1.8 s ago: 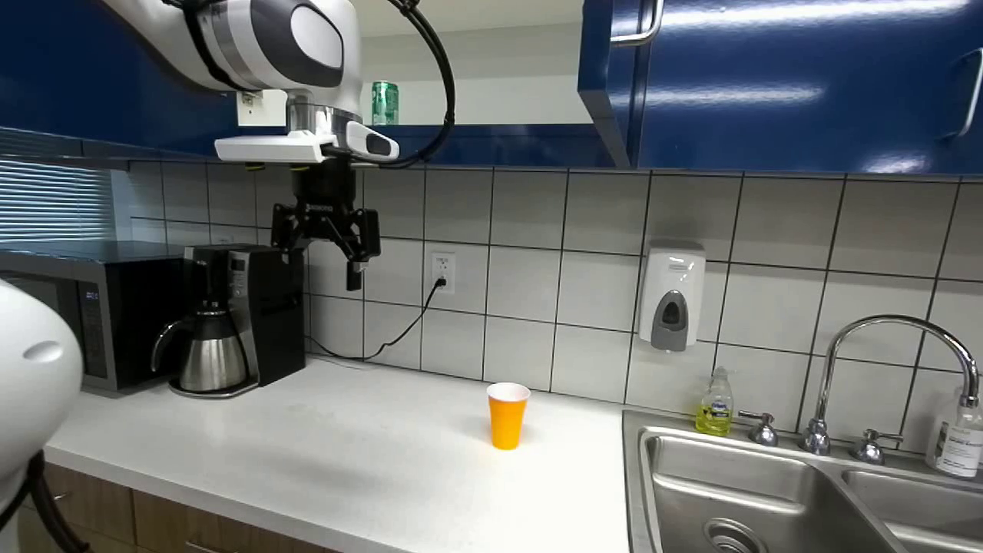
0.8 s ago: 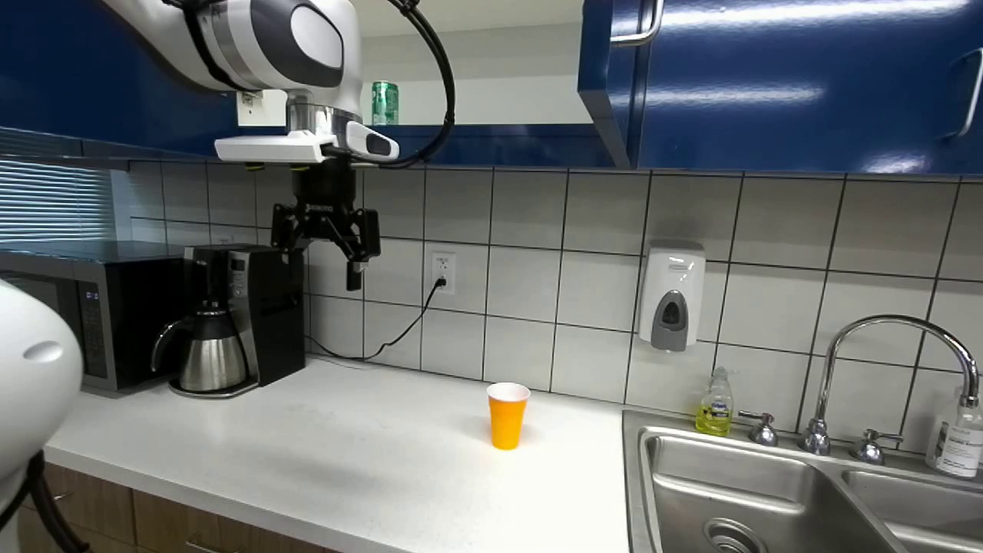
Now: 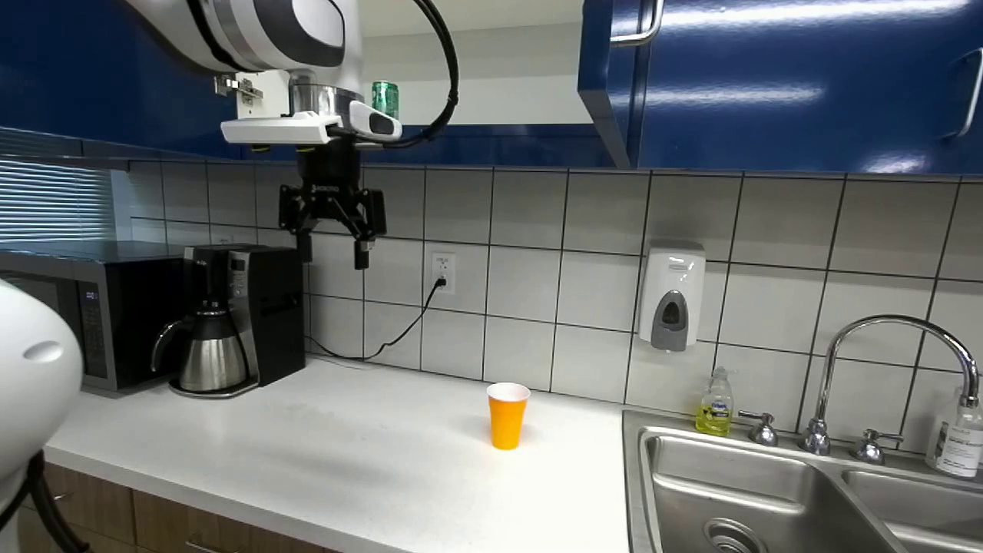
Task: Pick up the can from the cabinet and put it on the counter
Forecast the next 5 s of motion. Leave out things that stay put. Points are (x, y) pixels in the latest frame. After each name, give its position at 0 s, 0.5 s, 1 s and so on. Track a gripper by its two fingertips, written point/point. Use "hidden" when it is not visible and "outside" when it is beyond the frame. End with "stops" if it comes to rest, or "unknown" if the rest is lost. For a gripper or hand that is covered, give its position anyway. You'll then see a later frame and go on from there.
gripper: (362, 269)/(308, 264) (366, 236)/(312, 233) (354, 190)/(300, 188) (354, 144)/(301, 144) (356, 111)/(306, 112) (356, 95)/(309, 94) (371, 99)/(328, 98) (385, 102)/(346, 101) (387, 101)/(350, 100) (392, 95)/(356, 95) (393, 105)/(357, 105)

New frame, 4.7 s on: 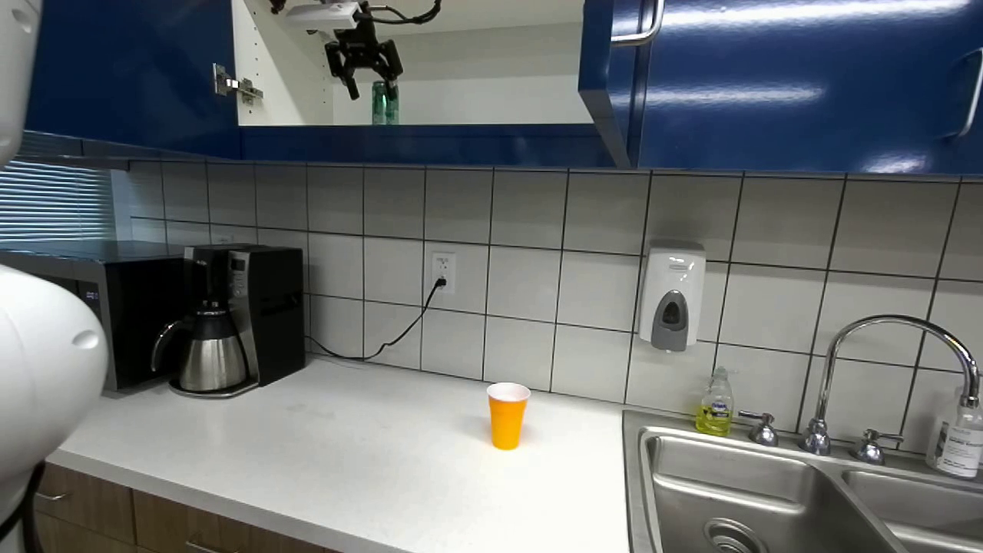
green can: (384, 104) (384, 104) (384, 104) (384, 104) (384, 104) (384, 104) (384, 104) (383, 102) (378, 88) (367, 85) (356, 83)
gripper: (393, 99)/(357, 99) (393, 108)/(358, 109) (396, 115)/(361, 115) (399, 115)/(365, 115) (400, 113)/(366, 114) (399, 117)/(374, 118) (398, 118)/(376, 118) (396, 113)/(374, 113) (391, 92)/(367, 93) (379, 85)/(354, 85) (371, 87)/(345, 88)

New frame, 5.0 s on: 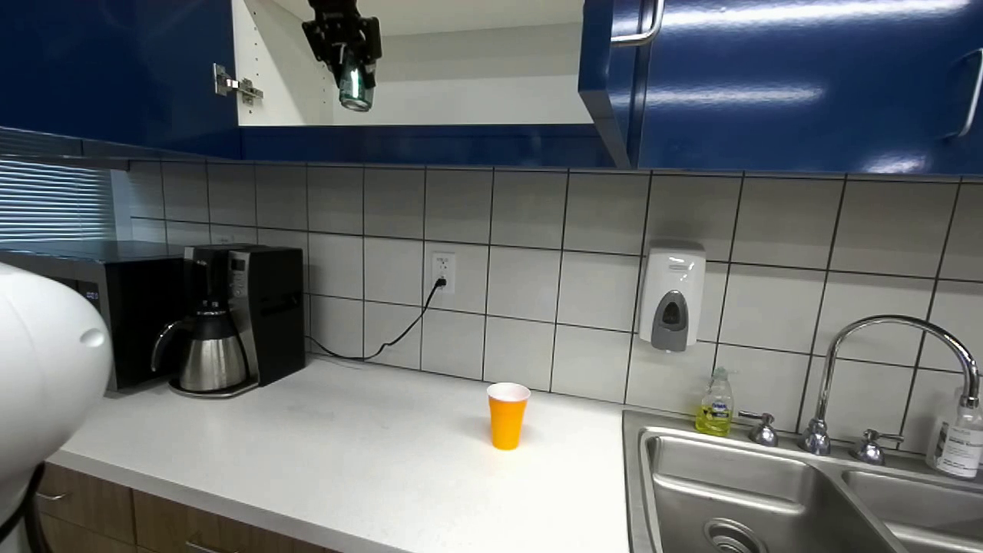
green can: (356, 83) (351, 100) (346, 122) (344, 156) (345, 188) (346, 223) (347, 258) (349, 294) (351, 323) (353, 339) (353, 351)
gripper: (371, 87)/(345, 88) (367, 104)/(340, 104) (362, 126)/(334, 125) (361, 162)/(332, 160) (361, 196)/(333, 193) (361, 226)/(333, 223) (362, 266)/(333, 262) (364, 303)/(336, 298) (365, 330)/(338, 324) (366, 348)/(339, 343) (367, 364)/(340, 358)

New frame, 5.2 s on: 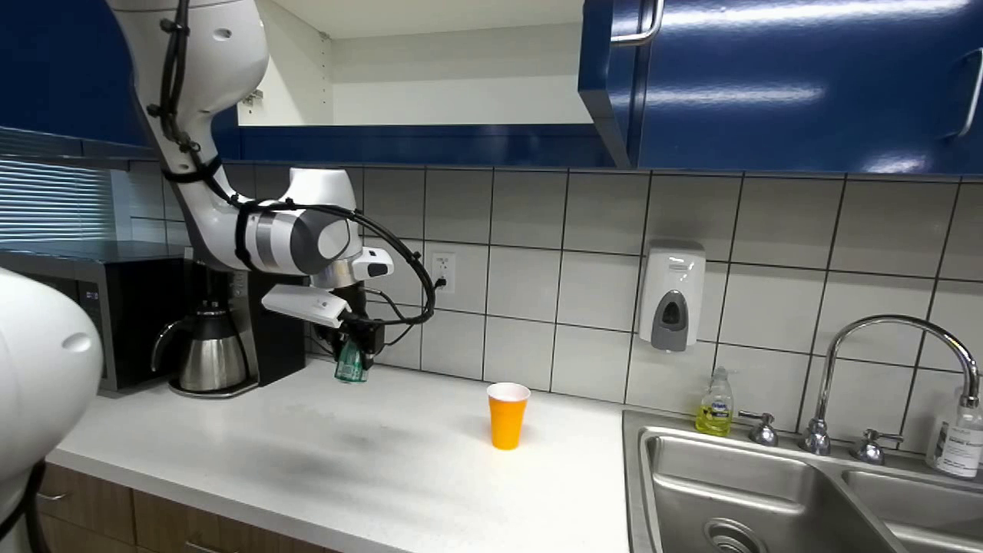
green can: (353, 355) (353, 355) (353, 357) (354, 371) (359, 379) (365, 388) (369, 395) (370, 400) (370, 404) stops
gripper: (367, 366)/(341, 360) (368, 365)/(341, 359) (367, 367)/(340, 361) (367, 381)/(340, 375) (369, 391)/(343, 385) (376, 399)/(351, 392) (383, 407)/(358, 400) (381, 413)/(358, 406) (382, 417)/(359, 410) stops

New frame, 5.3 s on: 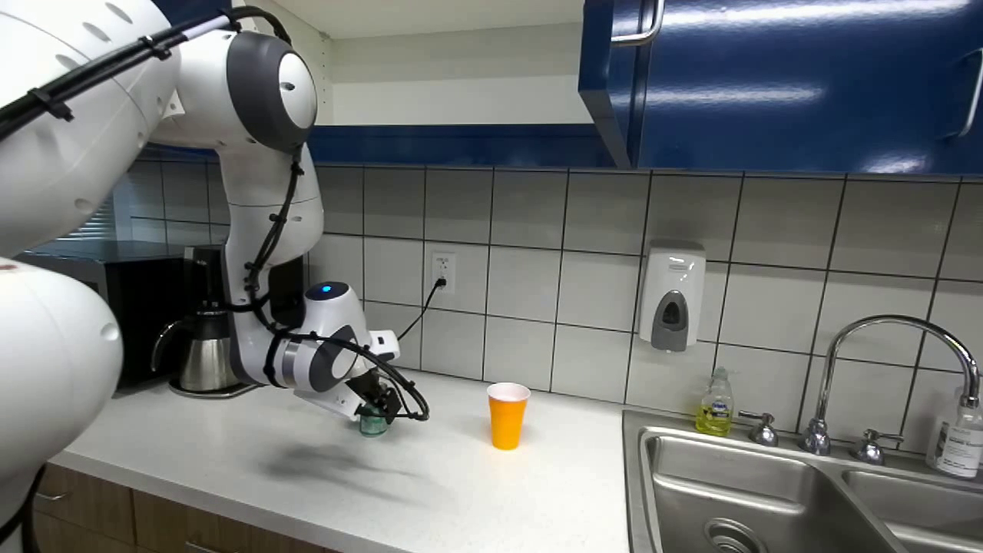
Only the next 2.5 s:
gripper: (390, 418)/(356, 408) (388, 416)/(354, 406) (377, 408)/(342, 397) (363, 408)/(324, 400) (363, 393)/(321, 387) (361, 381)/(317, 374)

